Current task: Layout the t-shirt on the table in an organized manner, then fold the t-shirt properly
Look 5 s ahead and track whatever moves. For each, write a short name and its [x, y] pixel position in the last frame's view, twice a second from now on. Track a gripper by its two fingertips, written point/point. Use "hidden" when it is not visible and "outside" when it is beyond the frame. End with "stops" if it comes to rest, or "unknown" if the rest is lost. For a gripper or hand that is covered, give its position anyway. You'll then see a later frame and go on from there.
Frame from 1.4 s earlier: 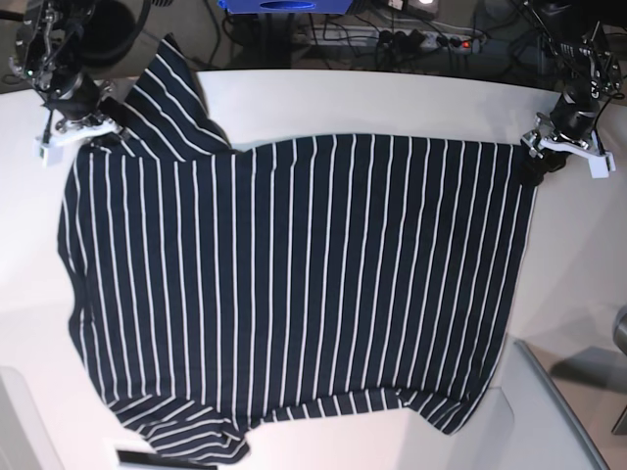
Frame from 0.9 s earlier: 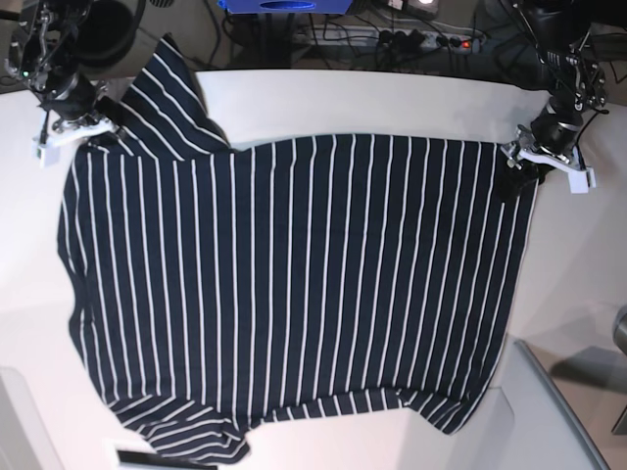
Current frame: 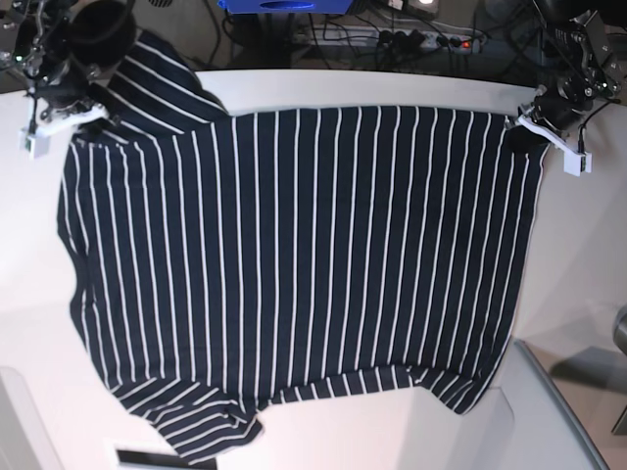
navy striped t-shirt: [285, 250] [282, 259] [280, 269] [278, 276] [279, 279] [279, 283] stops
robot's left gripper: [514, 148]/[514, 148] [514, 129]/[514, 129] [513, 186]/[513, 186] [502, 219]/[502, 219] [522, 226]/[522, 226] [530, 243]/[530, 243] [489, 254]/[489, 254] [492, 253]/[491, 253] [557, 252]/[515, 269] [573, 199]/[522, 196] [561, 185]/[511, 182]
robot's right gripper: [102, 133]/[102, 133] [94, 129]/[93, 128] [86, 201]/[85, 201] [78, 238]/[78, 237] [81, 240]/[81, 239] [108, 255]/[107, 255] [101, 252]/[100, 252] [109, 256]/[96, 249] [90, 283]/[62, 268] [106, 172]/[82, 156] [121, 169]/[97, 155]

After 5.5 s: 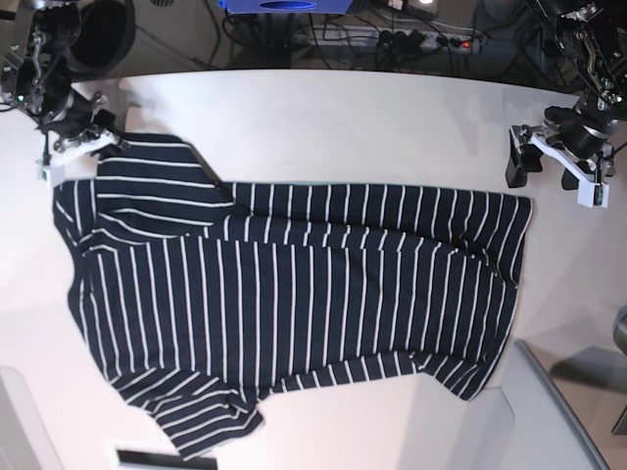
robot's left gripper: [561, 184]/[511, 182] [560, 185]/[510, 182] [552, 170]/[503, 169] [529, 172]/[529, 172] [526, 175]/[526, 175] [526, 168]/[522, 168] [551, 172]/[527, 185] [537, 195]/[518, 212] [516, 213]/[498, 232] [505, 219]/[504, 220] [527, 215]/[526, 216]
robot's right gripper: [118, 156]/[117, 156] [117, 276]/[116, 275] [162, 339]/[149, 333] [107, 224]/[87, 205] [84, 211]/[75, 183] [83, 203]/[82, 197] [89, 198]/[89, 197] [90, 196]/[90, 195] [90, 196]/[90, 194] [90, 195]/[90, 194] [66, 209]/[66, 208]

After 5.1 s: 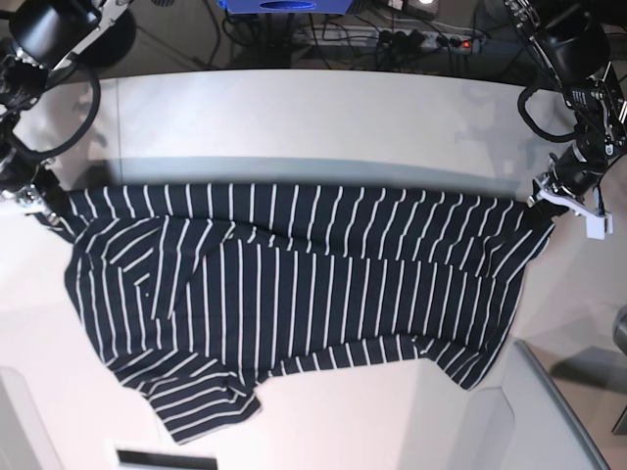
navy striped t-shirt: [288, 288] [288, 265] [291, 233] [292, 222] [292, 220] stops
robot's left gripper: [530, 221]/[529, 222] [526, 183]/[525, 183] [530, 154]/[528, 155] [529, 140]/[527, 140] [529, 136]/[528, 137] [529, 136]/[527, 137] [539, 139]/[536, 139] [559, 127]/[528, 136] outside/[602, 132] outside/[615, 125] outside/[613, 126]
robot's right gripper: [61, 218]/[60, 217] [65, 190]/[64, 189] [71, 142]/[70, 141] [74, 133]/[73, 132] [77, 132]/[76, 131] [77, 132]/[76, 131] [86, 147]/[76, 131] [84, 143]/[73, 128] [42, 150]/[31, 134] [31, 161]/[20, 145] [33, 160]/[22, 144]

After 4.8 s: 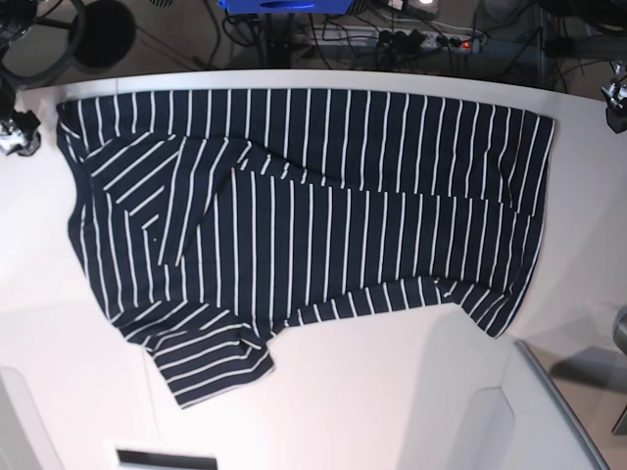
robot's left gripper: outside/[615, 126] outside/[609, 126] [625, 109]/[603, 129] [616, 147]/[616, 147] [576, 171]/[576, 171] [573, 168]/[573, 168] [572, 160]/[572, 160] [572, 159]/[572, 159] [569, 161]/[569, 161] [525, 149]/[525, 149] [527, 151]/[527, 151]
robot's right gripper: [32, 159]/[21, 144] [34, 160]/[22, 144] [33, 166]/[21, 150] [42, 219]/[26, 206] [62, 241]/[56, 236] [75, 207]/[74, 207] [75, 207]/[74, 207] [73, 209]/[72, 209] [136, 196]/[136, 196] [123, 196]/[123, 196] [128, 184]/[128, 184]

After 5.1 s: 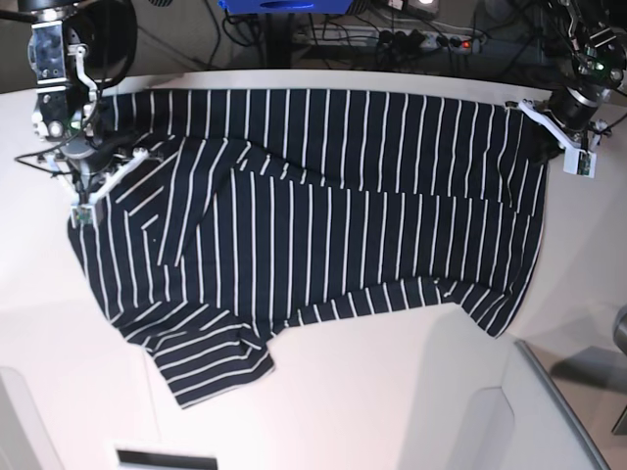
robot's left gripper: [531, 158]/[531, 158] [532, 161]/[532, 161] [538, 164]/[537, 164] [538, 167]/[538, 167] [505, 172]/[505, 172] [501, 158]/[501, 158] [520, 162]/[520, 162] [531, 148]/[531, 148] [553, 152]/[553, 152] [502, 156]/[502, 156] [509, 138]/[509, 138]
robot's right gripper: [123, 190]/[123, 190] [117, 184]/[117, 184] [112, 198]/[111, 198] [113, 190]/[113, 190] [112, 196]/[111, 196] [85, 166]/[84, 166] [81, 188]/[81, 188] [116, 181]/[116, 181] [116, 176]/[115, 176] [115, 169]/[114, 169] [114, 158]/[113, 158]

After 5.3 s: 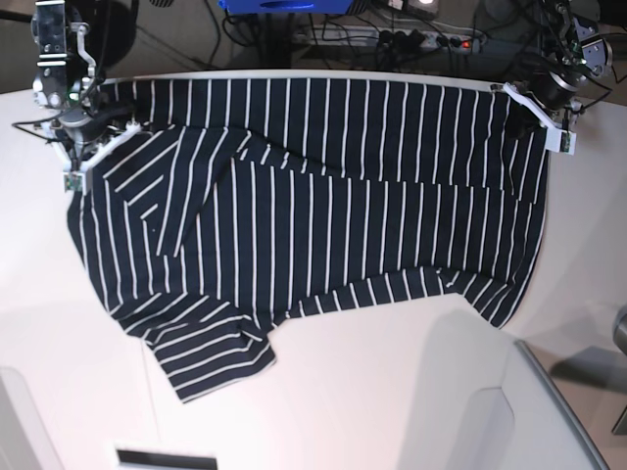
navy striped t-shirt: [296, 209] [295, 208] [295, 208] [295, 208] [295, 208] [295, 208] [298, 207] [305, 203] stops
robot's left gripper: [509, 132]/[509, 132] [556, 218]/[556, 218] [568, 178]/[567, 178] [569, 176]/[569, 176] [569, 175]/[569, 175] [568, 174]/[568, 174] [567, 174]/[567, 174] [564, 168]/[563, 168] [564, 168]/[564, 168] [581, 179]/[581, 179] [593, 245]/[588, 245]
robot's right gripper: [114, 157]/[113, 157] [82, 263]/[81, 263] [96, 295]/[70, 291] [107, 310]/[71, 300] [103, 291]/[79, 283] [94, 284]/[93, 284] [112, 291]/[111, 291] [145, 239]/[143, 239] [172, 238]/[141, 242] [177, 270]/[147, 270] [176, 255]/[146, 255]

